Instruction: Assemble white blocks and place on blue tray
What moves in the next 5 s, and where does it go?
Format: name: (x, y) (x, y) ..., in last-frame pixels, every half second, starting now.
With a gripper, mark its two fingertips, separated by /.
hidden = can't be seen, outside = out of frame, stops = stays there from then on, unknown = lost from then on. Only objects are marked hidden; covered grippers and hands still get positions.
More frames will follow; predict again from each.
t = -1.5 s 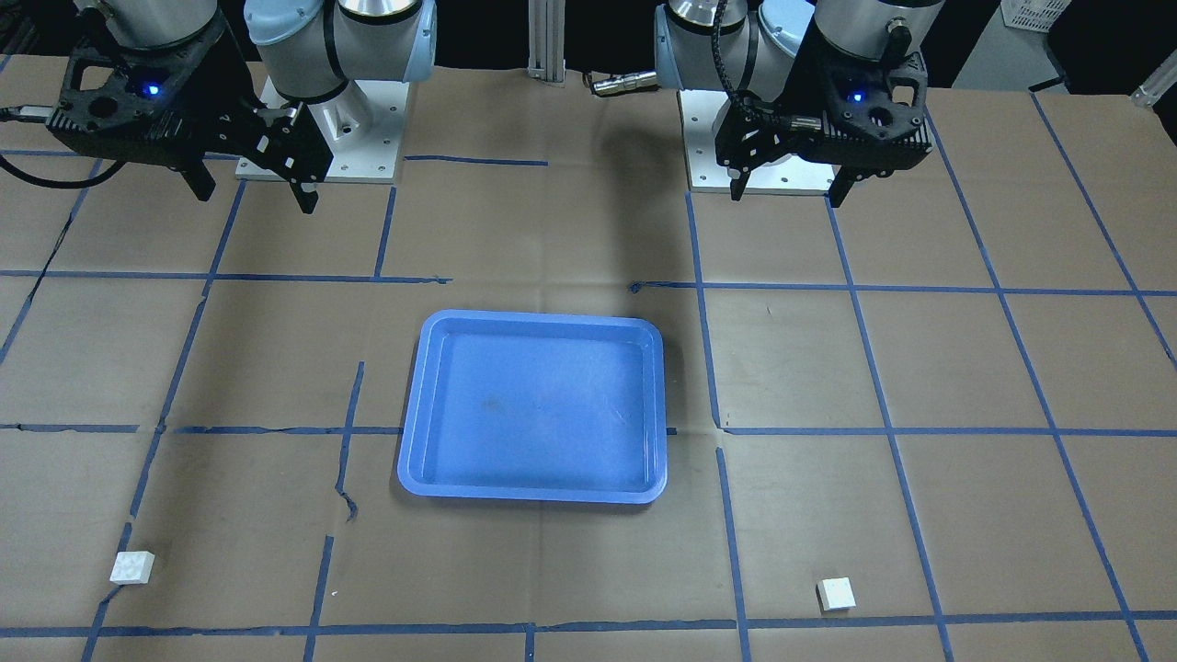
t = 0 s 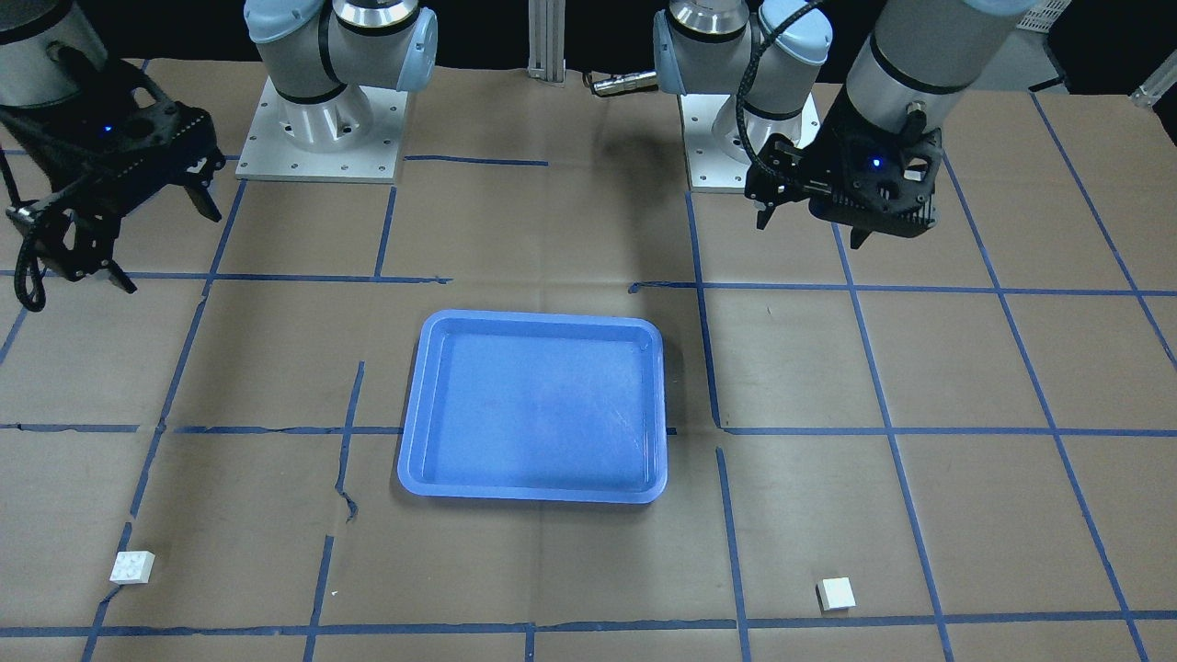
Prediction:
small white block: (835, 594) (835, 594) (835, 594) (835, 594) (835, 594) (835, 594) (833, 593) (831, 592) (780, 556) (713, 508) (637, 453)
robot's left gripper: (849, 247)/(765, 226) (870, 325)/(799, 284) (886, 438)/(826, 381) (885, 528)/(839, 461) (869, 572)/(839, 500) (860, 612)/(832, 539) (849, 621)/(824, 551) (842, 607)/(830, 573) (819, 579)/(811, 549) (678, 509)/(676, 480) (585, 431)/(583, 406)
robot's right gripper: (210, 224)/(131, 288) (94, 269)/(38, 349) (14, 366)/outside (23, 453)/outside (60, 502)/(27, 586) (103, 523)/(79, 602) (132, 524)/(113, 600) (140, 526)/(124, 594) (138, 530)/(122, 594) (139, 543)/(129, 583) (133, 552)/(126, 581)

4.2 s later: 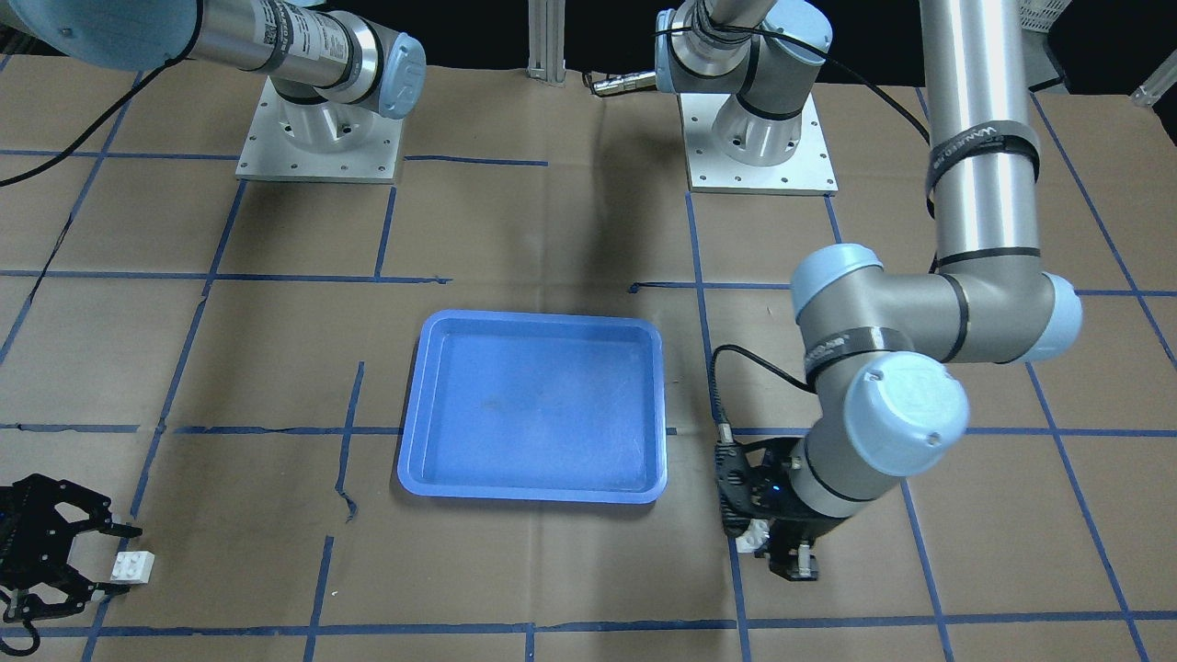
small white block: (131, 568) (122, 568) (113, 567) (110, 554) (123, 510) (162, 473) (277, 451) (393, 429) (440, 416) (478, 403) (501, 396)
small white block: (752, 537) (677, 482) (602, 427) (548, 389) stops
robot's left gripper: (761, 552)/(756, 523) (622, 463)/(620, 436) (565, 412)/(563, 388) (554, 402)/(553, 379) (553, 412)/(551, 373) (590, 390)/(580, 329) (725, 322)/(682, 262) (809, 275)/(731, 242) (823, 231)/(735, 222) stops
robot's right gripper: (139, 535)/(125, 590) (138, 547)/(129, 581) (127, 554)/(119, 583) (111, 550)/(101, 581) (124, 491)/(114, 524) (195, 416)/(187, 447) (280, 410)/(274, 441) (400, 415)/(393, 443) (461, 396)/(453, 421) (496, 387)/(490, 410) (507, 387)/(503, 409)

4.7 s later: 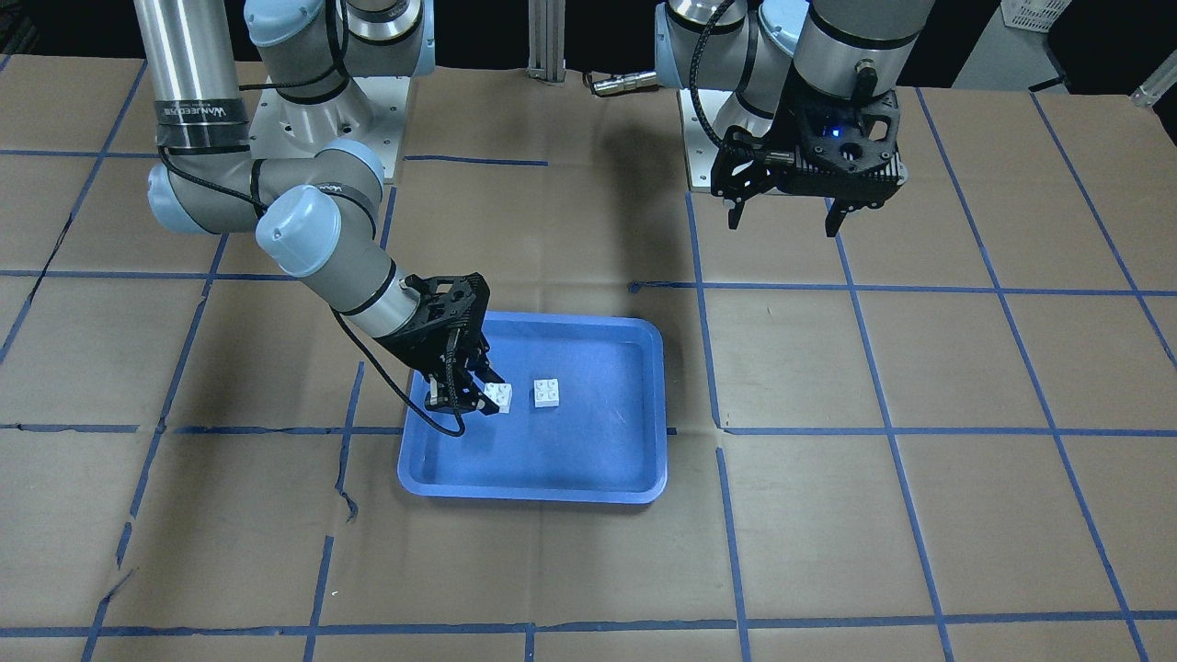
small white block: (497, 397) (505, 395) (514, 393) (520, 392) stops
robot's right gripper: (502, 388)/(497, 409) (509, 387)/(506, 408) (519, 383)/(515, 404) (524, 381)/(520, 403) stops

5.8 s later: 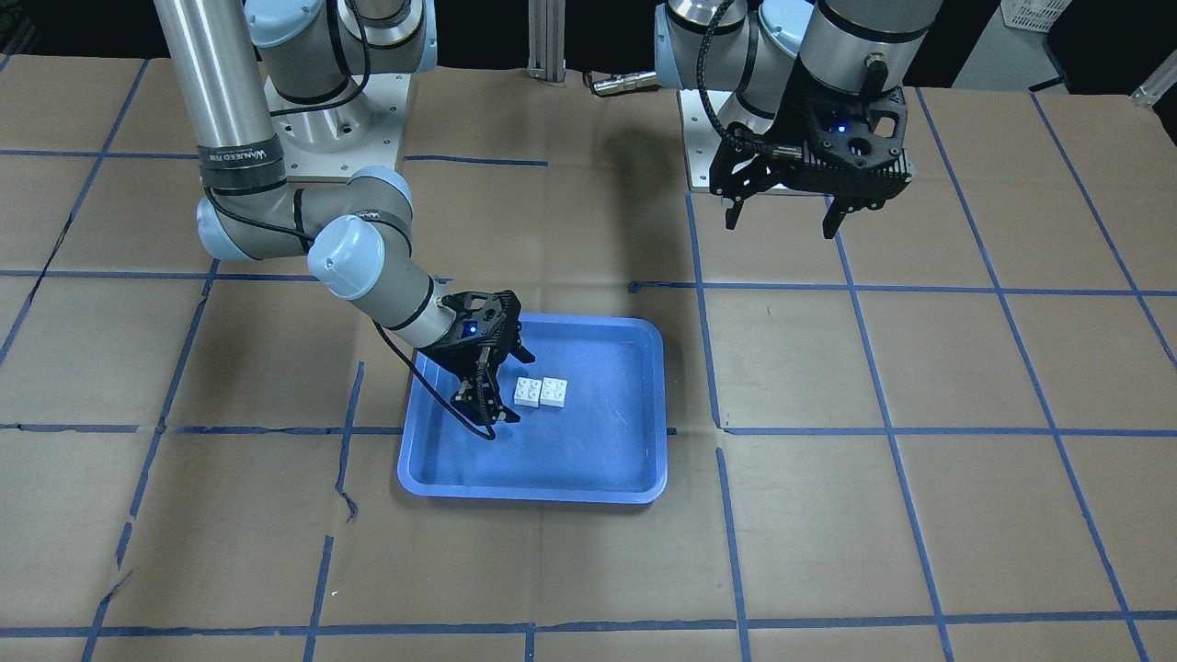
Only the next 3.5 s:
robot's right gripper: (532, 362)/(517, 418) (532, 362)/(516, 418) (526, 349)/(508, 408) (486, 338)/(454, 399) (436, 356)/(371, 403) (373, 333)/(288, 356) (330, 272)/(235, 275) (316, 243)/(218, 241)

